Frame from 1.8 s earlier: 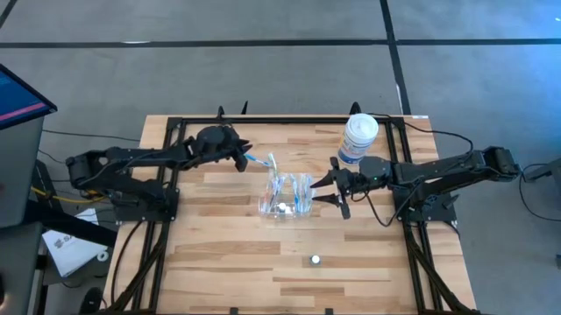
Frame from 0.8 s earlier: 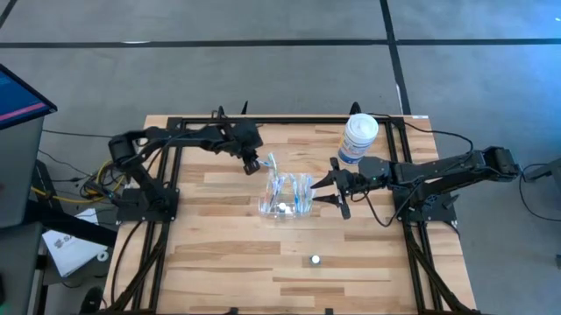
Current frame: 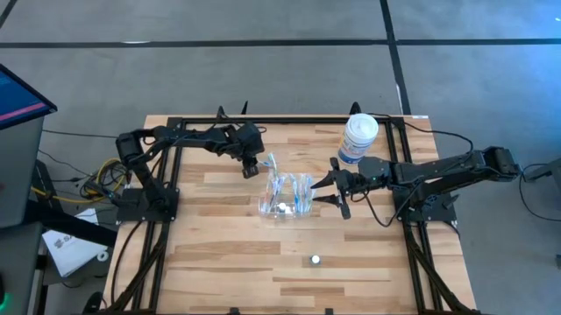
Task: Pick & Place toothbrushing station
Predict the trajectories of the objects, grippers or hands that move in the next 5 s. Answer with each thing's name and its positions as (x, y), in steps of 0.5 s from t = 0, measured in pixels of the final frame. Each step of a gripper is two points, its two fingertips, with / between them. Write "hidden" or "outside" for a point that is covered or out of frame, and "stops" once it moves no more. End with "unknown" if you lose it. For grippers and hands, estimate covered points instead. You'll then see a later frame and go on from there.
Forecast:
blue and white toothbrush: (250, 157) (250, 157) (250, 158) (248, 162) (248, 162) (251, 152) (251, 146) (256, 152) (258, 165) (257, 177) (259, 185)
robot's left gripper: (255, 157)/(256, 162) (255, 156)/(257, 163) (256, 160)/(257, 167) (256, 163)/(257, 165) (256, 163)/(256, 163) (258, 150)/(258, 150) (259, 141)/(259, 141) (263, 149)/(263, 149) (265, 161)/(265, 161) (263, 178)/(263, 178) (257, 182)/(257, 182)

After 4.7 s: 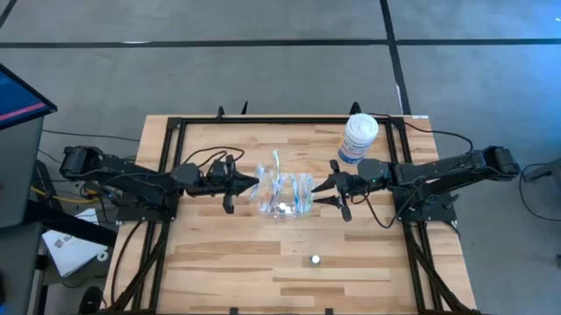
blue and white toothbrush: (256, 183) (261, 187) (266, 190) (269, 192) stops
robot's left gripper: (259, 180)/(259, 180) (262, 185)/(262, 185) (268, 188)/(268, 188) (270, 193)/(270, 193) (274, 198)/(274, 198) (273, 201)/(273, 201) (273, 201)/(273, 201) (274, 203)/(274, 203) (274, 203)/(275, 203) (274, 200)/(275, 205) (267, 192)/(267, 200)

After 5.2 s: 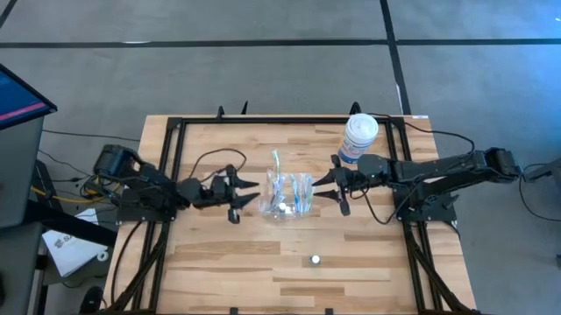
robot's left gripper: (260, 185)/(261, 193) (244, 164)/(245, 170) (237, 165)/(239, 171) (234, 165)/(236, 171) (227, 168)/(227, 173) (228, 176)/(229, 182) (231, 181)/(232, 187) (231, 180)/(232, 186) (230, 180)/(231, 185) (224, 174)/(225, 180) (214, 167)/(214, 173)
robot's right gripper: (313, 195)/(312, 187) (324, 181)/(324, 173) (337, 184)/(336, 177) (358, 180)/(357, 173) (360, 179)/(360, 171) (355, 188)/(354, 182) stops

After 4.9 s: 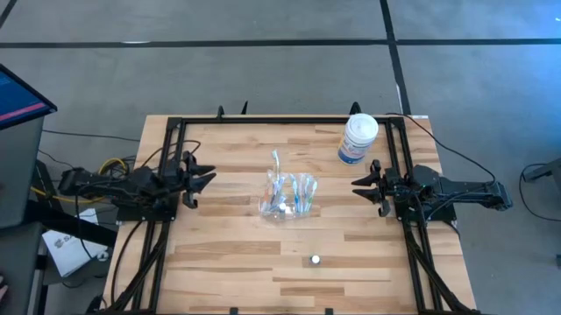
robot's left gripper: (216, 168)/(217, 174) (208, 163)/(208, 169) (206, 163)/(206, 168) (205, 162)/(205, 168) (211, 165)/(211, 171) (219, 170)/(219, 176) stops
robot's right gripper: (352, 190)/(351, 184) (352, 190)/(351, 184) (352, 190)/(351, 184) (352, 190)/(351, 184) (352, 190)/(351, 184) (353, 188)/(353, 181) (361, 201)/(358, 194) (352, 221)/(349, 214) (337, 244)/(333, 236) (322, 255)/(319, 248) (319, 262)/(314, 252)

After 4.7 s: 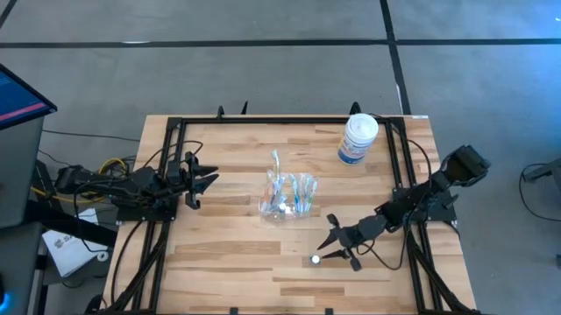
small white-capped bottle: (315, 261) (315, 261) (315, 261) (315, 261) (314, 260) (311, 255) (306, 244) (297, 231) (290, 214) (291, 202) (292, 202)
robot's right gripper: (321, 258)/(318, 251) (318, 263)/(313, 251) (319, 264)/(314, 253) (313, 269)/(308, 257) (312, 266)/(309, 261) (308, 261)/(306, 255) (304, 248)/(303, 243) (292, 232)/(291, 227) (285, 212)/(285, 207) (285, 202)/(285, 197) (287, 201)/(287, 196)

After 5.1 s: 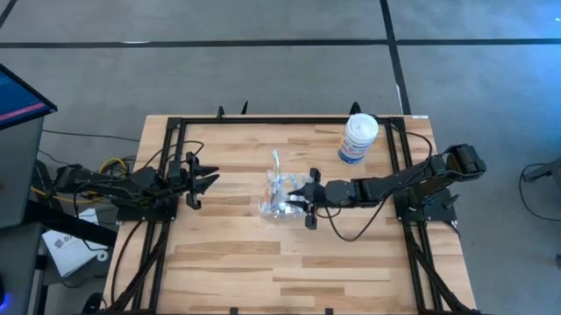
robot's left gripper: (219, 169)/(220, 175) (219, 169)/(220, 175) (219, 169)/(220, 175) (220, 170)/(220, 175) (220, 169)/(220, 175) (220, 169)/(220, 175) (229, 161)/(231, 165) (248, 156)/(251, 158) (263, 152)/(267, 154) (270, 155)/(273, 156) (268, 163)/(272, 163)
robot's right gripper: (287, 201)/(288, 196) (287, 201)/(288, 196) (286, 200)/(287, 195) (283, 203)/(283, 198) (282, 206)/(284, 196) (283, 204)/(284, 198) (290, 210)/(290, 203) (307, 205)/(307, 198) (328, 200)/(328, 193) (342, 185)/(343, 178) (348, 186)/(349, 180)

